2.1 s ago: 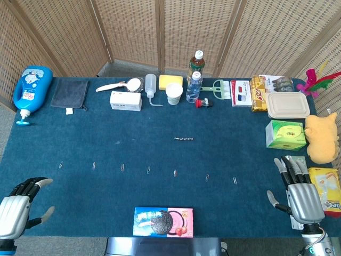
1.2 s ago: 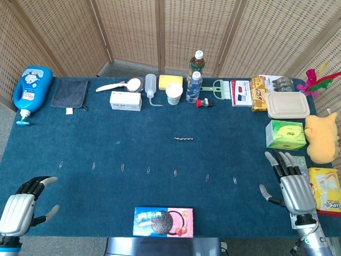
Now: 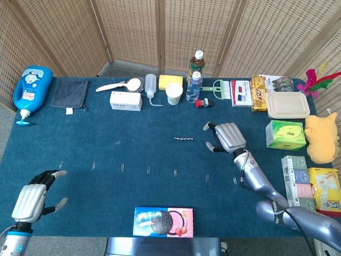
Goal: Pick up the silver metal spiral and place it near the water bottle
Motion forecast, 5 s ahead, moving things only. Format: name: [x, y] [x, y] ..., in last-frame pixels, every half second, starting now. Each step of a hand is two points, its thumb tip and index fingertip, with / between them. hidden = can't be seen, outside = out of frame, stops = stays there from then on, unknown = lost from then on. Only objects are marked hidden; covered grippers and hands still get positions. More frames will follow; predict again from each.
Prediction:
left robot hand: [67, 198]/[66, 172] [67, 197]/[67, 171] [64, 197]/[63, 171] [62, 197]/[61, 171] stops
right robot hand: [207, 142]/[204, 129] [198, 143]/[196, 132] [194, 140]/[193, 132] [189, 140]/[190, 135] [188, 140]/[185, 133] [188, 139]/[187, 136] stops

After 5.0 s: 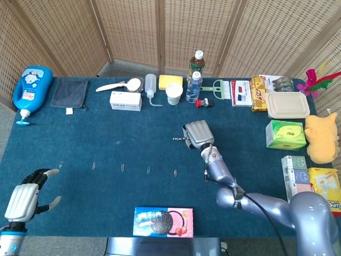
silver metal spiral: [182, 139] [197, 150] [216, 163] [232, 170] [238, 173] [238, 178] [226, 173] [216, 175] [216, 175] [212, 174] [199, 174]
small metal paper clip: [235, 181] hidden hidden [235, 181] [234, 180] [231, 180] [220, 175] [210, 178] [210, 177] [206, 176] [194, 176]
small metal paper clip: [207, 178] [207, 178] [207, 178] [207, 178] [207, 178] [207, 178] [207, 178] [207, 178] [207, 178] [203, 178] [191, 177]
right robot hand: [186, 140]/[186, 137] [201, 150]/[200, 147] [220, 164]/[219, 161] [237, 171]/[235, 167] [243, 174]/[242, 171] [244, 178]/[242, 175] [230, 174]/[229, 171] [221, 175]/[220, 173] [220, 175]/[218, 172] [216, 174]/[214, 171] [204, 174]/[203, 171]

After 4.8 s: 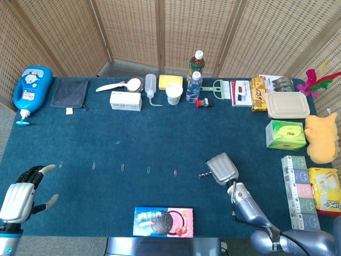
silver metal spiral: [208, 173] [187, 175] [183, 170] [183, 171] [181, 169] [185, 158] [196, 141] [204, 128] [200, 123] stops
small metal paper clip: [202, 175] [181, 177] [177, 172] [177, 172] [175, 171] [179, 160] [190, 141] [198, 129] [196, 126] stops
small metal paper clip: [200, 177] [177, 178] [173, 173] [172, 174] [169, 172] [173, 160] [183, 141] [192, 129] stops
small metal paper clip: [175, 173] [175, 173] [175, 173] [174, 174] [173, 173] [176, 161] [187, 143] [197, 133] [203, 145] stops
left robot hand: [58, 195]/[55, 166] [58, 195]/[55, 166] [55, 196]/[52, 167] [55, 195]/[52, 166] [54, 195]/[51, 166] [55, 196]/[51, 166] [53, 198]/[49, 168] [50, 200]/[46, 170] [51, 200]/[46, 170] [51, 199]/[47, 170] [52, 203]/[50, 176]
right robot hand: [213, 173]/[211, 171] [192, 175]/[191, 172] [188, 170]/[186, 167] [187, 171]/[186, 168] [186, 169]/[184, 166] [190, 158]/[189, 155] [201, 142]/[200, 139] [211, 131]/[209, 124] [215, 127]/[210, 102] [231, 147]/[229, 119] [257, 171]/[254, 147]

